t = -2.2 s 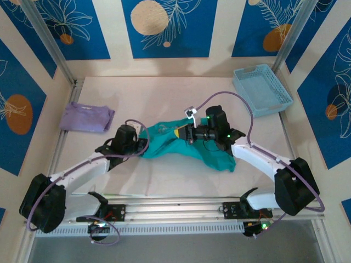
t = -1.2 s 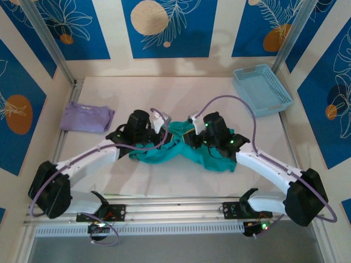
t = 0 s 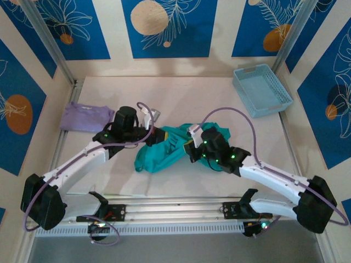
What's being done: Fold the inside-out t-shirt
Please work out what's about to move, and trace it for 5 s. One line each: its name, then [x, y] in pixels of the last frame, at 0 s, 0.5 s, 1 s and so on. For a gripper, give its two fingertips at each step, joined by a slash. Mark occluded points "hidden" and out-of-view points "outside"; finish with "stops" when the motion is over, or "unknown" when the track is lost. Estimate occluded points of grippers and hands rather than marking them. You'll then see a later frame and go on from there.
robot's left gripper: [168, 134]/[168, 134] [168, 131]/[168, 132] [167, 133]/[167, 133] [159, 122]/[163, 123] [153, 131]/[160, 134] [168, 137]/[173, 140] [171, 135]/[171, 135] [165, 127]/[165, 127] stops
robot's right gripper: [185, 144]/[185, 144] [189, 139]/[196, 135] [171, 144]/[180, 135] [175, 139]/[175, 139] [176, 137]/[176, 137] [176, 137]/[176, 137] [177, 139]/[178, 138] [183, 136]/[183, 136] [179, 139]/[183, 134] [170, 142]/[173, 138] [169, 137]/[169, 137]

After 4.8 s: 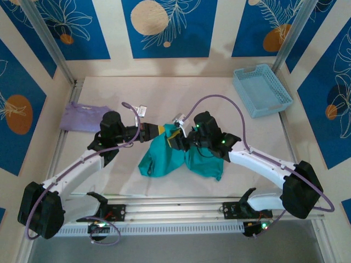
robot's left gripper: [164, 128]/[164, 128] [160, 125]/[161, 125] [148, 128]/[158, 133] [164, 132]/[164, 132] [167, 136]/[167, 136] [168, 137]/[168, 137] [156, 125]/[160, 127] [152, 132]/[163, 140] [169, 131]/[171, 133] [168, 134]/[168, 134] [168, 134]/[168, 134]
robot's right gripper: [168, 139]/[170, 136] [169, 134]/[169, 134] [167, 126]/[167, 126] [167, 124]/[167, 124] [180, 129]/[184, 125] [177, 131]/[182, 126] [180, 133]/[180, 133] [179, 129]/[179, 129] [180, 131]/[180, 131] [182, 133]/[185, 131] [181, 142]/[187, 137]

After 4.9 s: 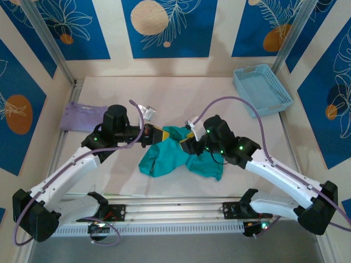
robot's left gripper: [168, 134]/[168, 134] [168, 135]/[168, 135] [164, 130]/[164, 130] [153, 126]/[159, 128] [163, 131]/[168, 134] [173, 134]/[174, 134] [172, 130]/[172, 130] [167, 130]/[167, 130] [168, 131]/[168, 131] [162, 128]/[164, 129] [152, 132]/[164, 137]
robot's right gripper: [182, 142]/[188, 136] [179, 141]/[185, 136] [179, 135]/[179, 135] [178, 138]/[178, 138] [178, 139]/[178, 139] [178, 138]/[178, 138] [174, 145]/[178, 140] [179, 139]/[186, 133] [166, 142]/[170, 135] [170, 135]/[170, 135] [175, 133]/[175, 133]

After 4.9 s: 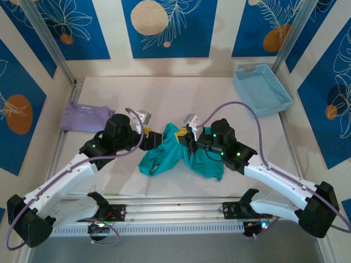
robot's left gripper: [152, 131]/[162, 135] [154, 134]/[164, 139] [152, 133]/[152, 133] [153, 132]/[153, 132] [155, 132]/[155, 132] [155, 132]/[155, 132] [149, 130]/[149, 130] [154, 148]/[154, 148] [150, 151]/[161, 153] [154, 151]/[161, 150] [157, 129]/[157, 129]
robot's right gripper: [176, 133]/[176, 133] [176, 135]/[176, 135] [183, 135]/[183, 135] [187, 133]/[188, 131] [187, 139]/[192, 133] [180, 146]/[185, 137] [183, 136]/[183, 136] [186, 146]/[186, 146] [190, 149]/[198, 145] [175, 135]/[186, 134] [186, 105]/[186, 105]

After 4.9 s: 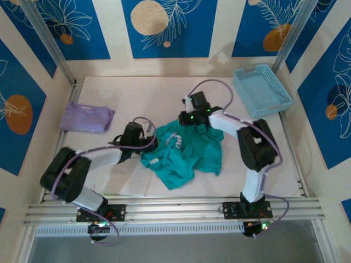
teal t-shirt: [183, 151] [176, 131] [175, 129] [174, 130] [174, 129] [177, 128] [179, 130] [175, 135] [175, 140] stops
robot's left gripper: [157, 142]/[157, 142] [144, 127]/[152, 130] [143, 145]/[154, 145] [134, 142]/[147, 143] [146, 146]/[158, 151] [168, 141]/[168, 141] [167, 145]/[167, 145] [155, 137]/[155, 137] [141, 138]/[153, 142] [157, 152]/[164, 155] [161, 145]/[165, 146]
robot's right gripper: [180, 119]/[180, 119] [197, 124]/[203, 122] [169, 141]/[179, 137] [162, 149]/[166, 147] [171, 134]/[171, 134] [187, 136]/[193, 134] [172, 148]/[182, 139] [173, 142]/[173, 142] [174, 142]/[174, 142] stops

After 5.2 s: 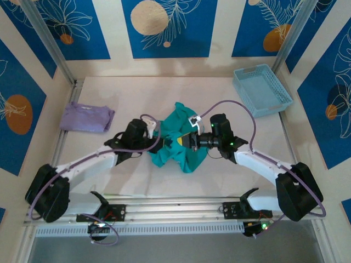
teal t-shirt: [175, 139] [175, 139] [176, 139] [176, 140] [177, 144] [178, 146] stops
robot's left gripper: [163, 142]/[163, 142] [162, 140]/[162, 140] [162, 142]/[162, 142] [146, 133]/[151, 134] [150, 142]/[153, 144] [161, 142]/[167, 145] [162, 138]/[166, 140] [169, 146]/[169, 146] [167, 147]/[167, 147] stops
robot's right gripper: [178, 139]/[178, 139] [175, 147]/[182, 140] [169, 146]/[174, 139] [172, 143]/[172, 143] [172, 140]/[172, 140] [172, 140]/[172, 140] [174, 138]/[174, 138] [181, 136]/[182, 136] [185, 141]/[189, 136] [176, 154]/[179, 147] [175, 149]/[175, 149]

